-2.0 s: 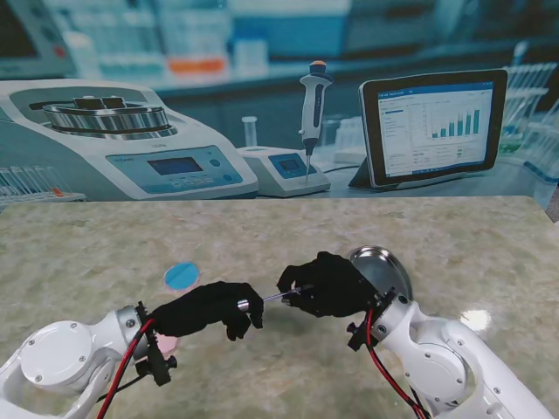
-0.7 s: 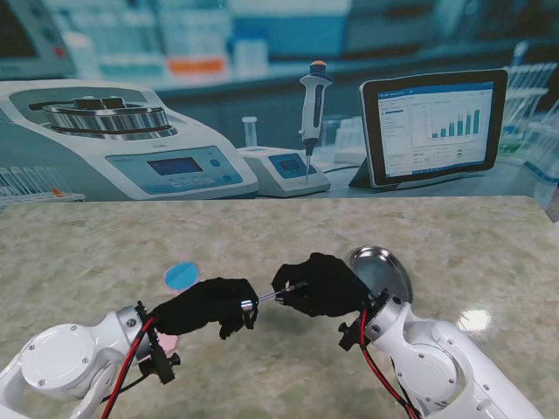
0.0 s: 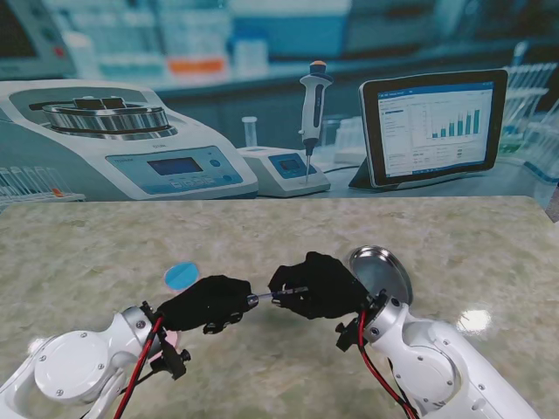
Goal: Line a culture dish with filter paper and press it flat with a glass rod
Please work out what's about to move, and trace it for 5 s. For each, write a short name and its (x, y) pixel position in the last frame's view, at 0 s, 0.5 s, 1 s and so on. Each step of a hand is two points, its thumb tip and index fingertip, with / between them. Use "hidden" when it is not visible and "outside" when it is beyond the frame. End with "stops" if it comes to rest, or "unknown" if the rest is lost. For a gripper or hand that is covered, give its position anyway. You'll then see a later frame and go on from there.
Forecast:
glass rod: (272, 294) (273, 299) (265, 288) (243, 279) (215, 271) (176, 264) (157, 265) (157, 268) (160, 271) (157, 269) (157, 267)
left black-gloved robot hand: (255, 299)/(247, 300) (252, 301)/(244, 294) (244, 290)/(236, 284) (230, 281)/(221, 275) (211, 273)/(202, 268) (176, 266)/(168, 261) (161, 267)/(153, 262) stops
right black-gloved robot hand: (273, 300)/(272, 289) (273, 309)/(270, 292) (283, 310)/(275, 280) (296, 306)/(290, 273) (306, 304)/(304, 272) stops

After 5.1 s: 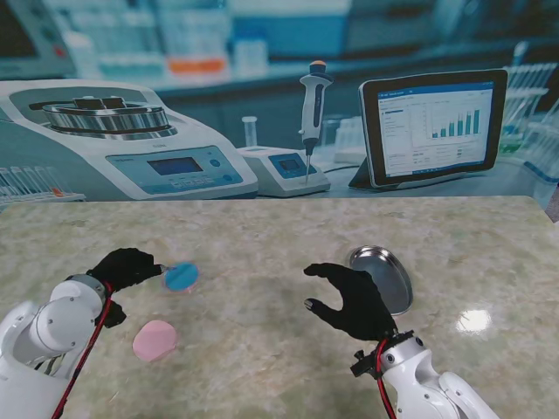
glass rod: (157, 267) (155, 277) (156, 275) (155, 271) (159, 277) (159, 276) (158, 275) (160, 279) (161, 276) (158, 271) (160, 277)
left black-gloved robot hand: (163, 269)/(155, 264) (163, 278)/(155, 273) (164, 277)/(155, 272) (163, 275)/(155, 270) (167, 280)/(159, 275) (167, 280)/(158, 274) (166, 279)/(157, 273) (168, 281)/(160, 276) (169, 278)/(160, 273) (166, 274)/(157, 269) (168, 280)/(160, 275)

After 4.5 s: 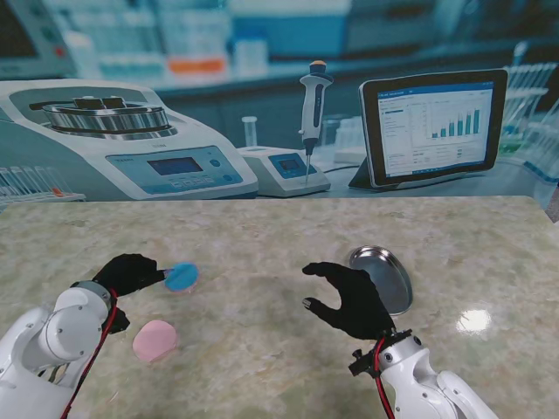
glass rod: (158, 271) (160, 277) (162, 282) (165, 288) (163, 277) (164, 279) (169, 285) (167, 282) (175, 271) (199, 271) (229, 282)
left black-gloved robot hand: (166, 274)/(157, 269) (168, 280)/(160, 275) (171, 286)/(162, 281) (173, 292)/(165, 286) (171, 279)/(163, 274) (172, 283)/(164, 277) (176, 290)/(168, 284) (175, 286)/(166, 280) (179, 275)/(171, 269) (198, 275)/(189, 268) (222, 287)/(214, 279)
right black-gloved robot hand: (304, 302)/(303, 270) (303, 302)/(303, 270) (303, 302)/(303, 270) (303, 302)/(303, 270) (303, 302)/(303, 270) (304, 302)/(303, 270) (305, 302)/(304, 270) (305, 302)/(304, 270) (305, 302)/(304, 270) (303, 298)/(300, 267) (295, 295)/(290, 262)

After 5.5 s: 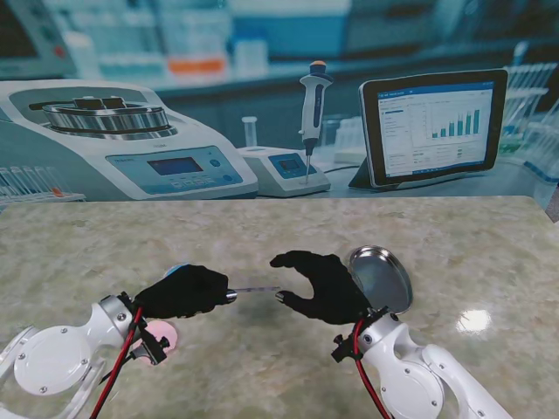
glass rod: (245, 290) (252, 293) (255, 293) (256, 293) (255, 295) (255, 295) (254, 295) (254, 293) (254, 291) (260, 290) (285, 290)
left black-gloved robot hand: (235, 296)/(227, 286) (242, 298)/(234, 289) (246, 298)/(238, 288) (249, 298)/(241, 289) (251, 299)/(243, 290) (251, 299)/(244, 290) (251, 297)/(245, 291) (248, 298)/(248, 293) (243, 300)/(255, 291) (233, 290)/(254, 271) (223, 281)/(238, 250)
right black-gloved robot hand: (278, 296)/(272, 264) (265, 301)/(260, 271) (257, 305)/(256, 281) (254, 305)/(258, 287) (252, 303)/(263, 290) (253, 302)/(265, 291) (254, 301)/(267, 292) (255, 299)/(267, 291) (256, 297)/(269, 290) (265, 296)/(277, 290) (290, 295)/(302, 289)

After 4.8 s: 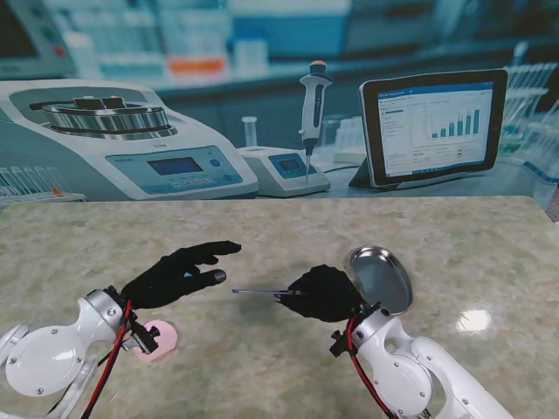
glass rod: (270, 292) (311, 287) (352, 282) (383, 280) (398, 285) (413, 289) (412, 293) stops
left black-gloved robot hand: (224, 276)/(240, 247) (222, 289)/(235, 255) (220, 303)/(229, 263) (221, 308)/(230, 268) (219, 306)/(227, 266) (220, 306)/(228, 266) (219, 305)/(226, 265) stops
right black-gloved robot hand: (275, 297)/(287, 291) (316, 292)/(329, 285) (357, 286)/(370, 279) (389, 284)/(402, 278) (405, 289)/(417, 282) (414, 293)/(424, 286) (416, 297)/(425, 290) (417, 300)/(423, 288) (418, 302)/(419, 285) (418, 304)/(418, 280) (415, 305)/(417, 274)

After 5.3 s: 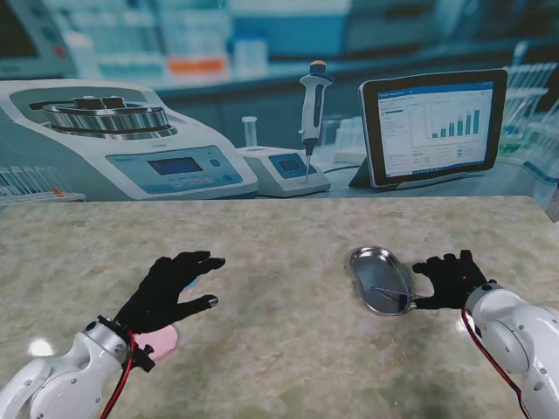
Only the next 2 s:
left black-gloved robot hand: (217, 301)/(224, 261) (220, 301)/(227, 261) (223, 302)/(229, 261) (228, 306)/(231, 260) (232, 311)/(231, 265)
right black-gloved robot hand: (411, 304)/(414, 268) (389, 291)/(390, 252) (339, 286)/(338, 243) (285, 292)/(286, 245) (278, 306)/(279, 258)

